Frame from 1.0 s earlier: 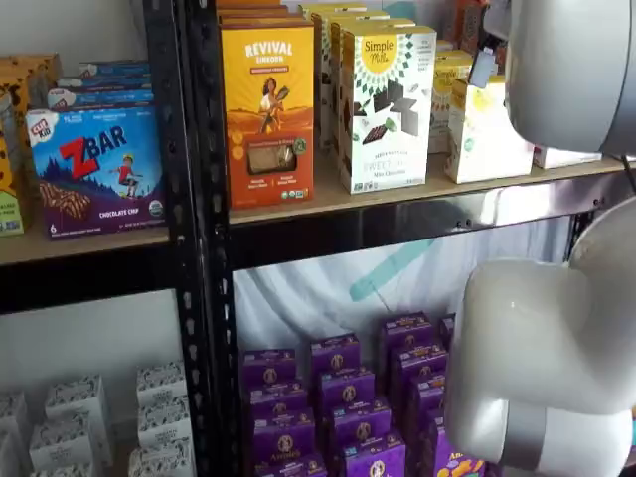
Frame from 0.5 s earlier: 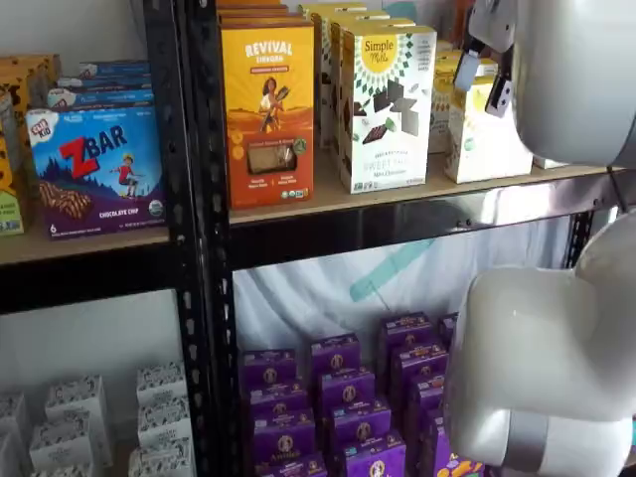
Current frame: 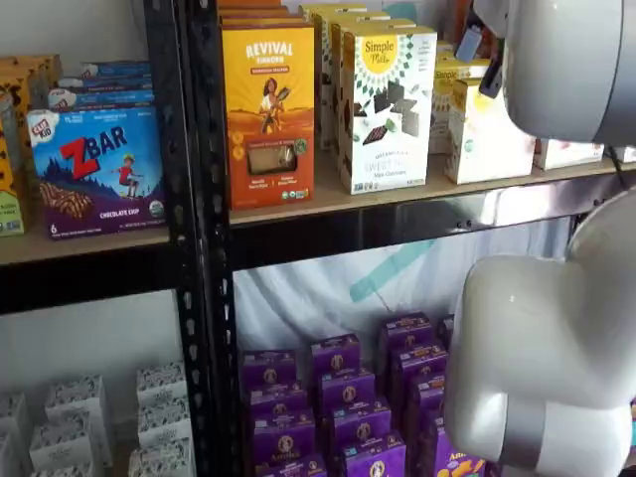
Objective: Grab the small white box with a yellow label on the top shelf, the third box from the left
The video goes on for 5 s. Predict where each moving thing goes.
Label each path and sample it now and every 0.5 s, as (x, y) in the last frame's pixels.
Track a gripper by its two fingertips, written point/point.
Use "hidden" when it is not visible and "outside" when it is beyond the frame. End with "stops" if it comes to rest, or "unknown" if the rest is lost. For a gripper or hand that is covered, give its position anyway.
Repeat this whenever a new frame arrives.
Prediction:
small white box with yellow label: (491, 129) (491, 129) (491, 129) (491, 129) (491, 129) (491, 129) (491, 129) (491, 129) (491, 128) (502, 130) (518, 134)
robot gripper: (463, 60)/(487, 95) (468, 67)/(493, 101) (469, 75)/(495, 108) (471, 80)/(498, 112) (473, 82)/(501, 114) (475, 83)/(500, 115) (477, 86)/(496, 113) (479, 89)/(494, 113) (479, 89)/(492, 111) (490, 89)/(503, 111) (505, 91)/(518, 114)

